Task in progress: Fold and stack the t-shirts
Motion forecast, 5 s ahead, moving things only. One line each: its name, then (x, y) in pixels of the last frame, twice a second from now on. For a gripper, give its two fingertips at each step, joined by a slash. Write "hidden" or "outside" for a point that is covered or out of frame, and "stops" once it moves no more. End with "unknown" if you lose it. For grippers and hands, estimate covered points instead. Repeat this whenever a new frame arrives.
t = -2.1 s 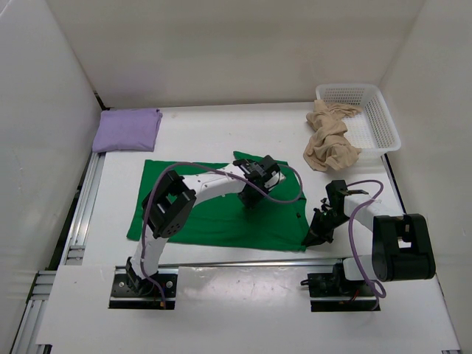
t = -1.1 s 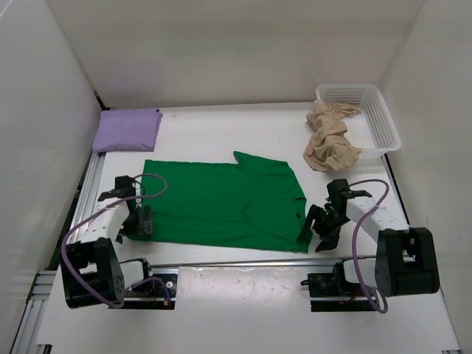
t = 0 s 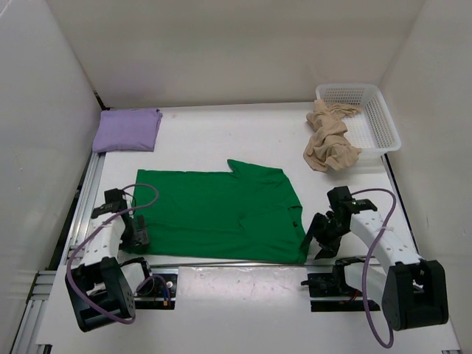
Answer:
green t-shirt: (220, 215) (220, 215) (220, 215) (220, 216) (220, 218) (219, 222) (218, 227) stops
robot's left gripper: (119, 255)/(143, 249) (110, 179)/(133, 172) (123, 181)/(143, 175) (136, 173)/(139, 172) (138, 186)/(138, 186) (141, 222)/(141, 222) (141, 222)/(141, 222) (138, 212)/(138, 212) (135, 211)/(135, 211) (129, 177)/(129, 177) (134, 200)/(134, 200)
robot's right gripper: (301, 247)/(315, 257) (279, 148)/(295, 154) (265, 165)/(278, 169) (266, 176)/(266, 176) (266, 195)/(266, 195) (268, 233)/(273, 231) (252, 200)/(266, 200) (248, 201)/(259, 201) (250, 202)/(250, 202) (257, 157)/(257, 157) (257, 196)/(257, 196)

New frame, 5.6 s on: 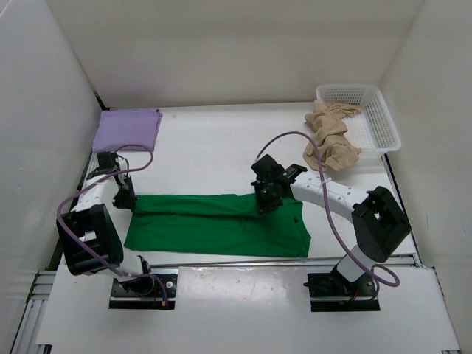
green t-shirt: (219, 226) (219, 226) (219, 226) (219, 226) (219, 226) (226, 229) (229, 229) (227, 228) (222, 226) (218, 223) (218, 223)
robot's left gripper: (131, 207)/(133, 207) (117, 211)/(135, 206) (188, 178)/(207, 187) (168, 211)/(188, 219) (162, 211)/(183, 217) (152, 219)/(173, 224) (151, 198)/(173, 200) (148, 184)/(169, 185) (133, 188)/(154, 187) (128, 190)/(148, 188) (133, 161)/(157, 161)
robot's right gripper: (259, 212)/(259, 212) (259, 232)/(264, 230) (253, 193)/(267, 195) (250, 203)/(261, 205) (253, 201)/(260, 202) (269, 209)/(269, 209) (268, 220)/(274, 221) (269, 219)/(277, 221) (277, 221)/(277, 221) (286, 239)/(286, 239) (281, 238)/(281, 238)

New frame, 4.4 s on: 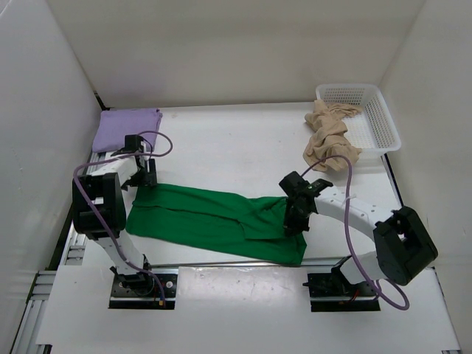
robot's left gripper: (128, 190)/(149, 188) (123, 178)/(147, 178) (231, 216)/(241, 229) (244, 230)/(252, 240) (251, 241)/(256, 255) (237, 238)/(242, 250) (245, 236)/(250, 248) (246, 233)/(251, 244) (243, 235)/(246, 242) (244, 237)/(244, 237) (242, 232)/(242, 232)
robot's right gripper: (286, 235)/(286, 235) (282, 241)/(282, 241) (279, 232)/(279, 232) (279, 227)/(279, 227) (278, 227)/(278, 227) (279, 227)/(279, 227) (279, 227)/(279, 227) (281, 227)/(281, 227) (281, 227)/(281, 227) (281, 227)/(281, 227) (279, 231)/(279, 231)

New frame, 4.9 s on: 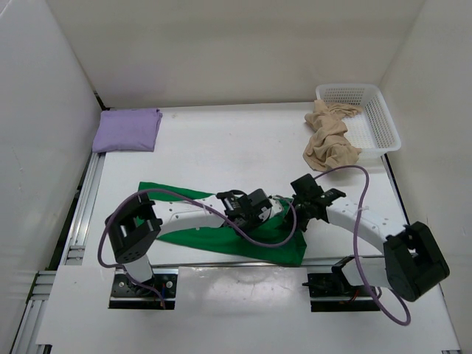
green t-shirt: (218, 223) (220, 225) (221, 225) (217, 217) (214, 209) (212, 208) (212, 208) (212, 209) (212, 208) (212, 207) (210, 202)
robot's left gripper: (244, 231)/(244, 231) (239, 239)/(239, 239) (222, 221)/(234, 238) (141, 185)/(159, 186) (123, 185)/(141, 183) (122, 186)/(141, 184) (121, 187)/(141, 184) (121, 188)/(140, 184) (120, 188)/(140, 185) (120, 190)/(142, 186) (105, 192)/(127, 186)
robot's right gripper: (280, 228)/(280, 228) (285, 251)/(286, 252) (290, 228)/(298, 234) (295, 207)/(298, 208) (294, 193)/(296, 194) (280, 183)/(284, 185) (270, 194)/(276, 196) (275, 202)/(275, 202) (279, 206)/(282, 207) (278, 183)/(283, 185) (272, 177)/(276, 178)

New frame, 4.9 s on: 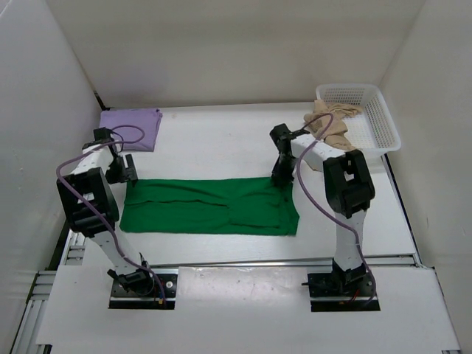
green t-shirt: (212, 206) (202, 188) (202, 187) (202, 187) (205, 174) (207, 166) (208, 165) (208, 165) (208, 165) (211, 167) (223, 180)
robot's left gripper: (110, 191)/(132, 186) (104, 201)/(127, 194) (109, 205)/(132, 198) (107, 200)/(130, 193) (107, 204)/(131, 196) (125, 206)/(148, 200) (103, 198)/(128, 189) (90, 195)/(118, 184) (89, 204)/(117, 193) (104, 210)/(131, 200) (121, 207)/(145, 198)
robot's right gripper: (277, 186)/(281, 187) (251, 128)/(261, 135) (271, 142)/(279, 147) (275, 174)/(282, 181) (261, 138)/(261, 138) (266, 126)/(273, 141) (222, 199)/(235, 209) (190, 220)/(200, 230) (190, 224)/(192, 227) (198, 228)/(198, 228) (241, 248)/(241, 248)

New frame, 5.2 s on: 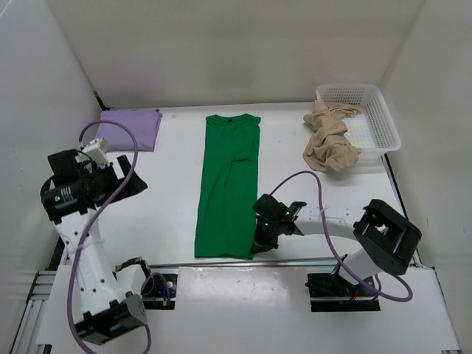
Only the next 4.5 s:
green t-shirt: (229, 187) (230, 187) (230, 187) (230, 187) (230, 187) (230, 187) (230, 187) (230, 185) (231, 170) (231, 162)
robot's left gripper: (122, 193)/(145, 184) (182, 188)/(203, 199) (190, 214)/(205, 222) (194, 244)/(205, 251) (204, 246)/(212, 251) (198, 252)/(207, 257) (197, 253)/(204, 255) (201, 252)/(201, 252) (206, 216)/(206, 216) (204, 180)/(204, 180)
robot's right gripper: (251, 251)/(251, 251) (253, 244)/(265, 245) (260, 245)/(272, 246) (260, 246)/(272, 248) (253, 250)/(265, 251) (248, 250)/(260, 252) (249, 251)/(259, 252) (255, 252)/(255, 252) (253, 216)/(253, 216) (256, 176)/(256, 176)

